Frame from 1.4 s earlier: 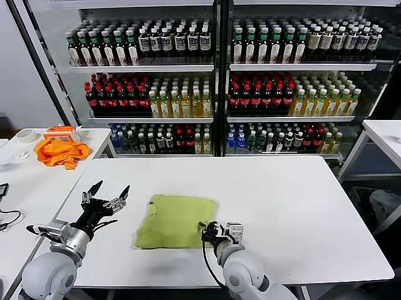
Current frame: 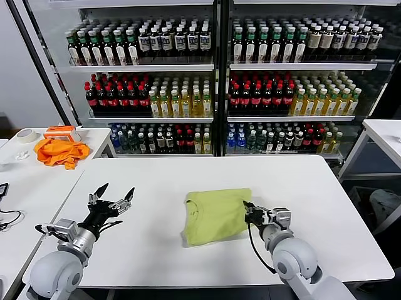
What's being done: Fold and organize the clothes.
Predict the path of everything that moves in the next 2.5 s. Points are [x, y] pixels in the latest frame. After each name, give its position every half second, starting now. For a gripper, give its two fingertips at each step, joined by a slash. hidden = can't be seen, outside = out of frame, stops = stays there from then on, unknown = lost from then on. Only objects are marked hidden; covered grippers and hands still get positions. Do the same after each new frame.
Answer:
robot's left gripper: [106, 184]/[131, 187] [109, 184]/[133, 188] [109, 177]/[134, 182] [116, 171]/[140, 177] stops
robot's right gripper: [245, 202]/[243, 202] [256, 205]/[251, 206] [286, 189]/[266, 193] [304, 175]/[278, 180] [312, 177]/[287, 182] [317, 174]/[291, 180]

